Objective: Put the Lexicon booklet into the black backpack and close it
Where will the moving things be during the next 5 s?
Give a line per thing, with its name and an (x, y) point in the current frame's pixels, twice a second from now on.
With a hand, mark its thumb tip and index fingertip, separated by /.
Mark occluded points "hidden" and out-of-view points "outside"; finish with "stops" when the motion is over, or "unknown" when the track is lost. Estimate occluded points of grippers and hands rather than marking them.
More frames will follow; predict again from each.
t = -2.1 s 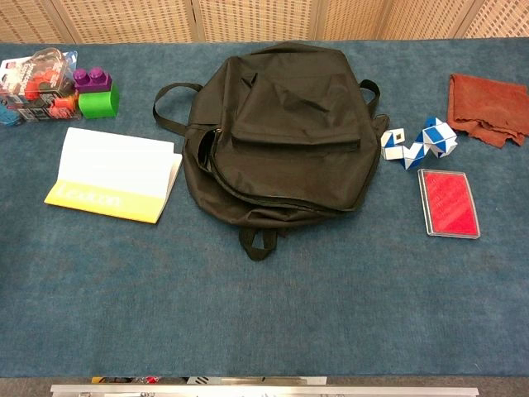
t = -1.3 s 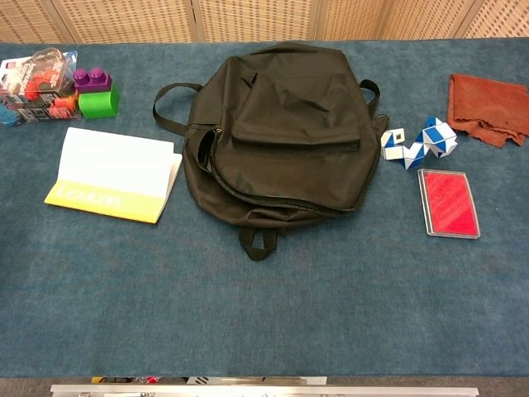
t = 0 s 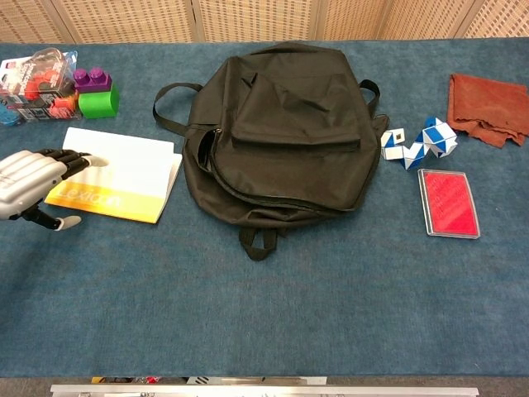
white and yellow Lexicon booklet: (116, 175) (120, 178) (124, 175) (126, 160) (116, 137) (99, 114) (83, 113) (88, 130) (89, 139) stops
left robot hand: (79, 219)/(105, 163) (91, 215)/(117, 160) (100, 209)/(122, 160) (106, 188)/(118, 159) (94, 161)/(95, 149) (75, 141)/(69, 132) (51, 145)/(45, 136) (50, 161)/(45, 151) (49, 171)/(44, 161) stops
right robot hand: outside outside outside outside outside outside (441, 164)/(424, 116) (363, 198)/(341, 149) (313, 214)/(288, 160) (292, 196)/(271, 148) (282, 162)/(272, 124)

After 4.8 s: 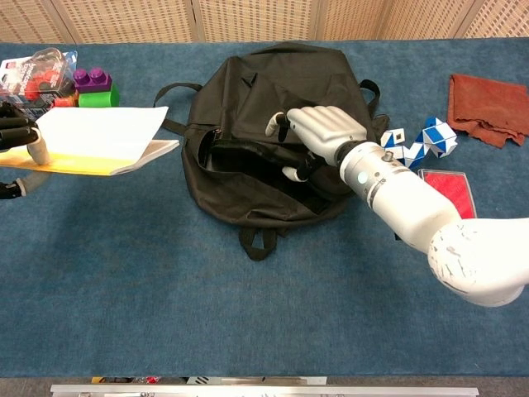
white and yellow Lexicon booklet: (89, 141) (94, 143) (102, 143) (113, 139) (128, 136) (153, 141) (187, 148) (206, 144) (222, 148) (225, 144) (232, 138)
black backpack: (281, 139) (278, 136) (271, 128) (262, 121) (245, 125) (236, 127) (237, 126) (238, 125) (239, 123) stops
left robot hand: (48, 172)/(43, 162) (53, 174)/(48, 163) (60, 173)/(55, 162) (70, 169)/(66, 158) (83, 167)/(80, 154) (106, 170)/(105, 157) (144, 174)/(142, 162) (167, 171)/(164, 160) (181, 171)/(179, 160) (177, 161)/(176, 151) (188, 155)/(186, 145)
right robot hand: (284, 170)/(269, 133) (274, 143)/(271, 106) (242, 88)/(248, 56) (215, 47)/(227, 19) (201, 51)/(215, 25) (193, 54)/(207, 29) (196, 51)/(210, 28) (200, 47)/(215, 25) (202, 44)/(218, 23) (206, 39)/(222, 17) (206, 34)/(223, 14)

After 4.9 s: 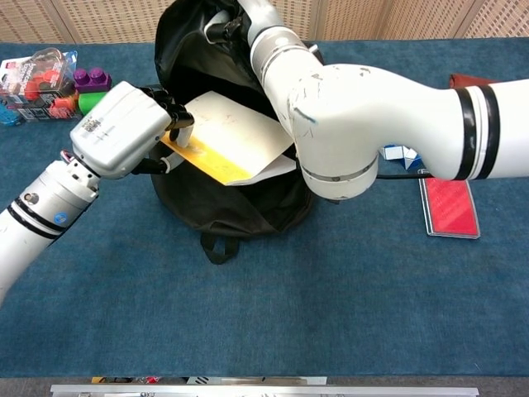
white and yellow Lexicon booklet: (230, 139) (241, 135) (252, 136) (264, 146) (263, 139) (244, 151) (242, 150) (242, 153) (242, 158) stops
black backpack: (240, 120) (238, 120) (237, 119) (237, 119) (239, 117) (239, 118) (241, 119) (240, 127) (246, 141) stops
left robot hand: (183, 156)/(181, 146) (208, 152)/(205, 145) (217, 155)/(213, 146) (232, 161)/(229, 154) (227, 153)/(226, 145) (198, 153)/(204, 125) (145, 170)/(158, 133) (97, 176)/(110, 131) (88, 175)/(100, 127) (83, 172)/(95, 122) (80, 169)/(91, 116)
right robot hand: (207, 34)/(223, 14) (203, 35)/(220, 14) (198, 32)/(214, 12) (197, 32)/(214, 13) (195, 32)/(212, 14) (198, 35)/(214, 16) (206, 34)/(222, 15) (204, 55)/(217, 36) (195, 90)/(205, 40) (193, 110)/(198, 52) (203, 146)/(196, 74)

